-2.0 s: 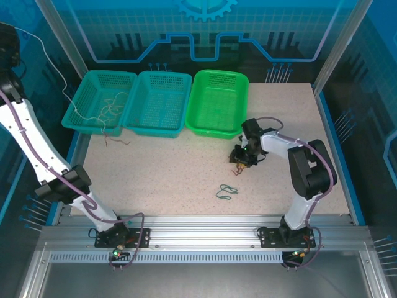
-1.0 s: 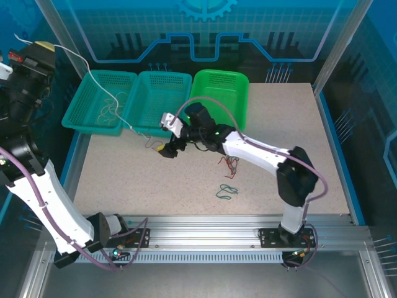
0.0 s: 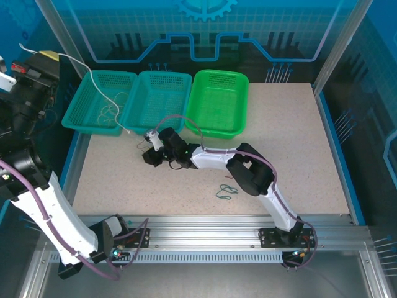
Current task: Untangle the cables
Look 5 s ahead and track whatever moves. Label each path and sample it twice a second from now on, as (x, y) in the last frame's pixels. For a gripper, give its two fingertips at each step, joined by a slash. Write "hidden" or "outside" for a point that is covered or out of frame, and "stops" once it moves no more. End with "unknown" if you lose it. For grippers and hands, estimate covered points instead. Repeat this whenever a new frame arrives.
white cable: (89, 80) (89, 83) (98, 74) (57, 59) (76, 82) (92, 104) (103, 109) stops
red cable: (144, 146) (172, 148) (181, 154) (210, 154) (215, 154) (215, 154) (216, 153) (201, 121) (173, 108) (156, 109) (155, 111)
robot's left gripper: (53, 54)/(53, 54) (18, 24)/(18, 23) (15, 10)/(15, 10) (1, 8)/(1, 7) (33, 45)/(33, 45) (63, 69)/(63, 69) (79, 77)/(91, 63) (146, 103)/(159, 95) (143, 136)/(157, 129) (179, 150)/(195, 146) (216, 168)/(233, 166)
robot's right gripper: (143, 156)/(145, 155) (180, 166)/(180, 165) (210, 173)/(210, 173) (227, 174)/(227, 174) (225, 173)/(225, 173) (223, 171)/(224, 171) (222, 166)/(222, 166) (203, 127)/(203, 127) (161, 90)/(167, 88) (174, 105)/(186, 103) (246, 131)/(261, 133)

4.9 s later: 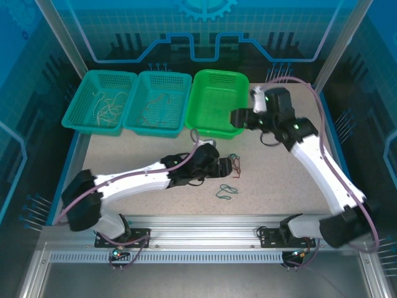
red cable: (233, 166) (233, 166) (232, 168) (231, 171) (229, 171) (224, 170) (223, 172) (221, 176) (202, 165) (176, 123) (157, 105)
green cable: (234, 161) hidden (234, 165) (233, 167) (233, 165) hidden hidden (227, 162) (232, 159) (235, 159) (239, 152)
robot's left gripper: (210, 167)/(228, 165) (230, 166)/(241, 164) (229, 166)/(229, 166) (224, 171)/(224, 171) (224, 170)/(224, 170) (222, 166)/(222, 166) (222, 169)/(222, 169) (218, 174)/(218, 174) (203, 167)/(204, 167) (170, 130)/(171, 130) (157, 96)/(158, 95)
robot's right gripper: (232, 116)/(246, 116) (261, 164)/(276, 168) (250, 168)/(264, 170) (233, 157)/(246, 160) (226, 154)/(233, 155) (229, 155)/(236, 156) (227, 158)/(240, 160) (233, 162)/(238, 164) (238, 162)/(238, 162) (245, 162)/(245, 162) (248, 156)/(248, 156)

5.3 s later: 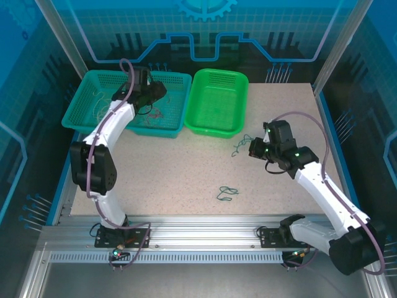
green cable: (243, 144) (224, 109) (207, 102) (212, 99) (215, 95) stops
green cable: (227, 193) (227, 193) (227, 193) (227, 193) (227, 193) (227, 193) (230, 193) (236, 192) (236, 181) (228, 146) (215, 107)
robot's left gripper: (155, 94)/(162, 90) (180, 106)/(187, 103) (183, 136)/(194, 136) (180, 155)/(197, 159) (193, 181)/(205, 196) (194, 186)/(204, 203) (193, 188)/(203, 205) (192, 187)/(203, 205) (192, 186)/(203, 203) (191, 176)/(204, 194) (163, 148)/(187, 154)
robot's right gripper: (252, 146)/(252, 146) (236, 107)/(236, 107) (212, 97)/(217, 98) (221, 106)/(230, 106) (227, 170)/(241, 167) (221, 190)/(242, 185) (224, 196)/(242, 193) (227, 194)/(244, 193) (237, 185)/(237, 185) (228, 127)/(228, 127) (212, 98)/(222, 99)

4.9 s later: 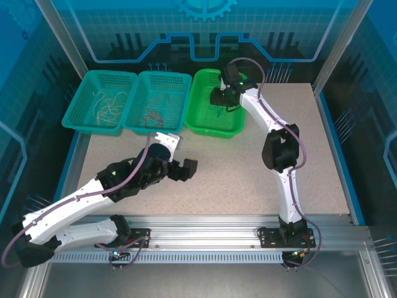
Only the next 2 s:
green cable: (216, 108) (207, 102) stops
robot's left gripper: (172, 152)/(194, 161) (126, 148)/(150, 148) (127, 144)/(149, 144) (131, 141)/(151, 141) (131, 139)/(151, 140)
robot's right gripper: (213, 101)/(221, 101) (237, 118)/(256, 117) (263, 146)/(284, 146) (256, 143)/(277, 141) (254, 141)/(275, 138)

